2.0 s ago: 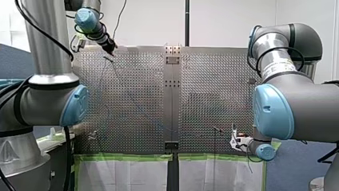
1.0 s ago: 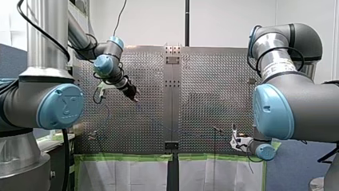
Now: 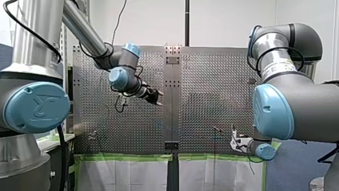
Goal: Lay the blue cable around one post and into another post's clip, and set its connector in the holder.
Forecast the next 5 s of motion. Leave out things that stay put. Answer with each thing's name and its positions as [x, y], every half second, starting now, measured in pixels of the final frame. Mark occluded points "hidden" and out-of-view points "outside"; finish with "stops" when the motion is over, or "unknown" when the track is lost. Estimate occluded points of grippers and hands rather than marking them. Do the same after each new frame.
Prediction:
robot's left gripper: [159, 99] [168, 93] [182, 88] [182, 86] [176, 104] [179, 116] [192, 123] [195, 133] [202, 133] [203, 138] [199, 133]

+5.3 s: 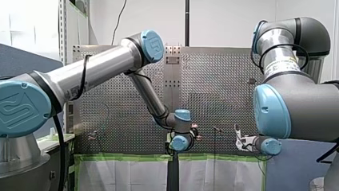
robot's left gripper: [196, 132] [201, 133] [201, 130] [203, 130] [202, 129] [202, 131] [203, 137] [202, 134] [205, 137] [209, 137] [209, 131]
robot's right gripper: [248, 141] [251, 139] [254, 138] [257, 137] [256, 136] [253, 133] [253, 132] [253, 131] [255, 132] stops

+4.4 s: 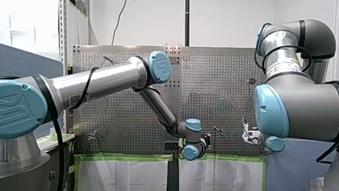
robot's left gripper: [208, 139] [209, 132] [206, 131] [205, 132] [205, 133] [202, 130] [201, 128] [202, 129] [202, 134] stops
robot's right gripper: [256, 132] [257, 132] [257, 132] [257, 131] [258, 131] [259, 128] [259, 126] [262, 134] stops

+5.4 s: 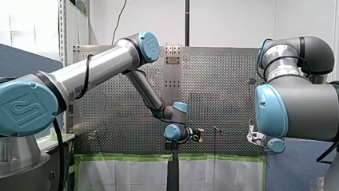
blue cable with connector: [149, 106] [149, 106] [149, 106] [149, 105] [150, 104] [152, 103] [154, 102] [156, 101] [158, 99] [161, 98] [161, 98]
robot's left gripper: [200, 136] [201, 132] [201, 132] [201, 131] [200, 130] [200, 129] [201, 129] [201, 129] [198, 123] [187, 112] [166, 100]
robot's right gripper: [261, 135] [261, 136] [261, 136] [262, 136] [261, 128] [261, 115] [255, 106] [249, 93] [252, 75] [261, 69] [261, 75]

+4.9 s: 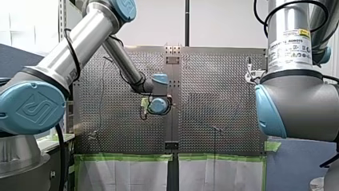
robot's left gripper: [170, 102] [145, 95] [149, 87] [149, 81] [124, 78] [119, 73] [108, 71] [106, 68] [105, 78] [103, 76] [102, 73]

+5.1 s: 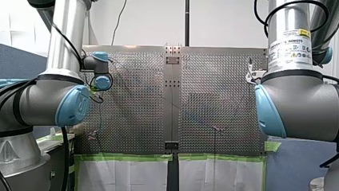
robot's right gripper: [262, 74] [263, 75] [261, 72] [259, 80] [257, 83] [255, 79] [256, 79] [255, 80] stops

